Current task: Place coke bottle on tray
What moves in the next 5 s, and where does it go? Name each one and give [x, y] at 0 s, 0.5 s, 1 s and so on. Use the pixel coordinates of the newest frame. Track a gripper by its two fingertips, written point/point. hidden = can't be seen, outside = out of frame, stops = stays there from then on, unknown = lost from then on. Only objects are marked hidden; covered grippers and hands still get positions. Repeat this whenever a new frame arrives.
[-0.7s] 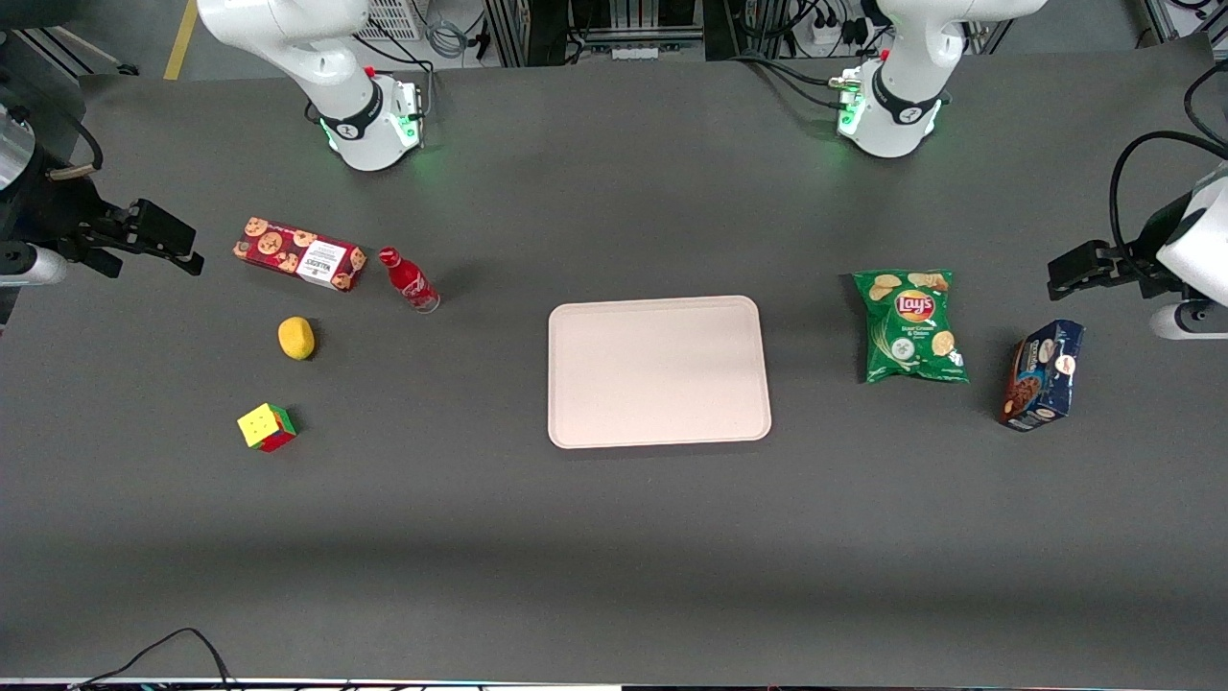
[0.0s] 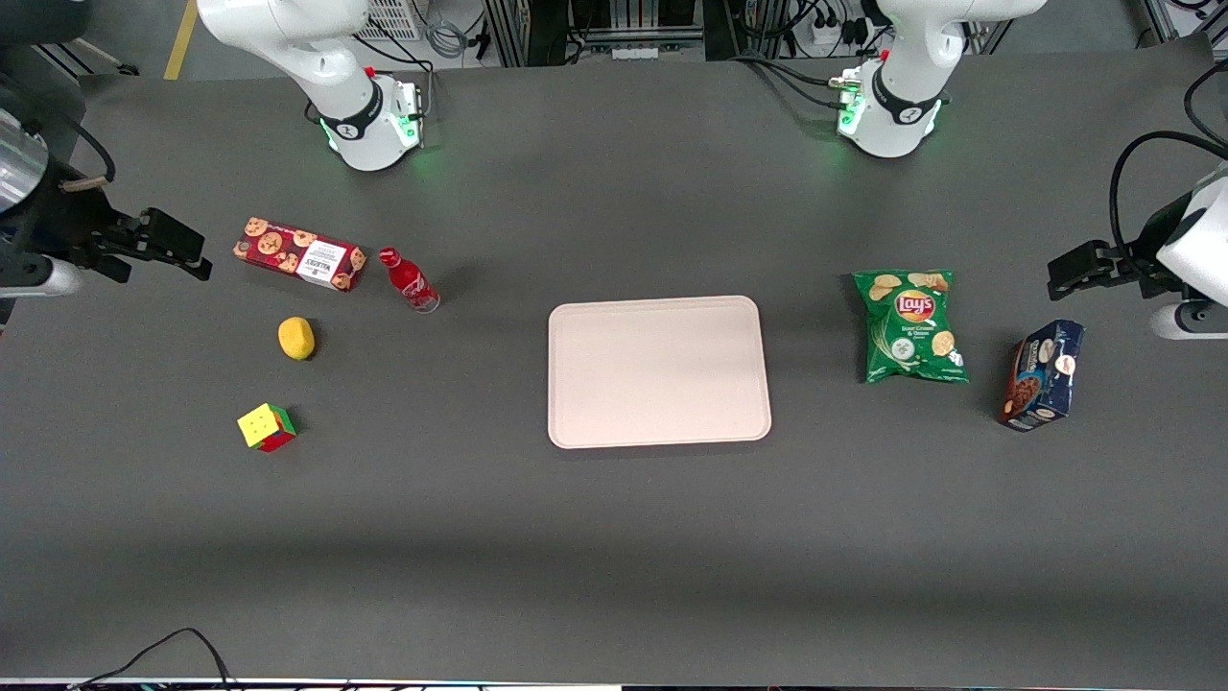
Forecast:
red coke bottle: [411, 282] [411, 282] [411, 282] [411, 282] [411, 282] [411, 282] [411, 282] [412, 285] [412, 288] [403, 276] [436, 275]
gripper: [133, 275]/[207, 273] [238, 300]/[301, 297] [337, 289]/[393, 285] [354, 281]/[408, 277] [358, 272]/[411, 268] [362, 264]/[414, 260] [365, 262]/[412, 257] [386, 264]/[404, 262] [389, 268]/[407, 265] [373, 249]/[394, 245] [388, 237]/[412, 233]

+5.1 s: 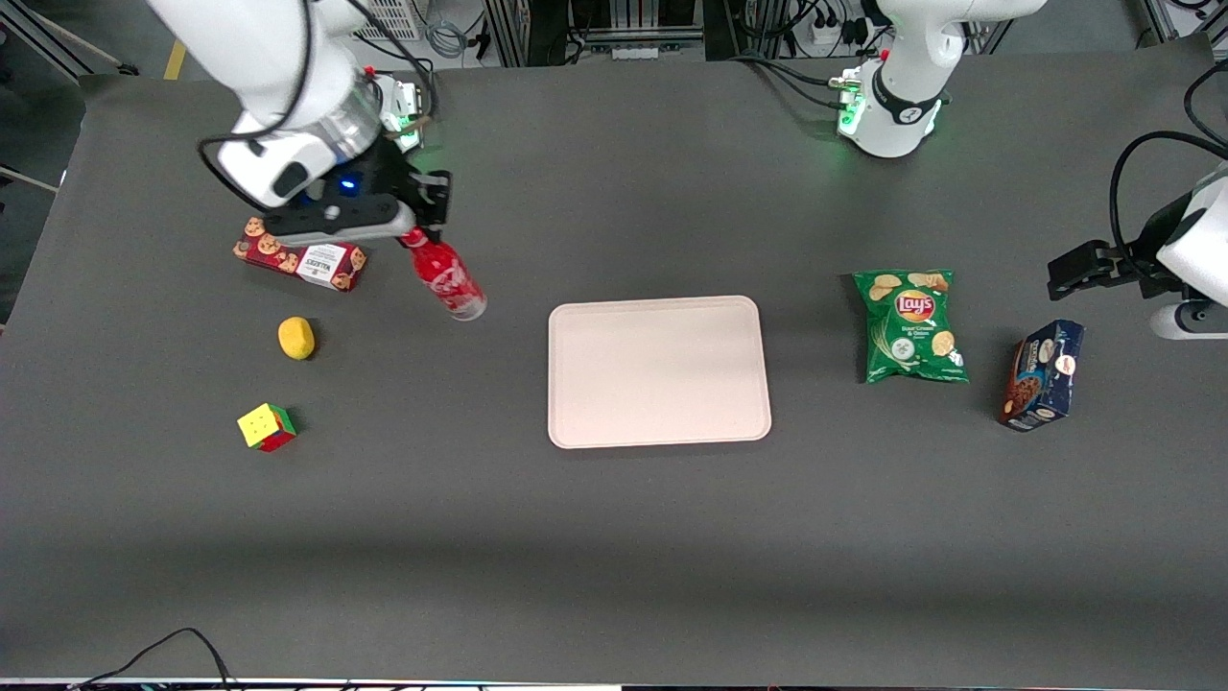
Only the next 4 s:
red coke bottle: [447, 276] [494, 308] [541, 339] [581, 367] stops
gripper: [411, 241]/[436, 238] [513, 285]/[536, 284] [568, 327]/[588, 328] [570, 348]/[590, 349] [567, 354]/[590, 356] [546, 355]/[603, 361] [416, 347]/[482, 351] [204, 308]/[270, 304] [125, 298]/[196, 292]

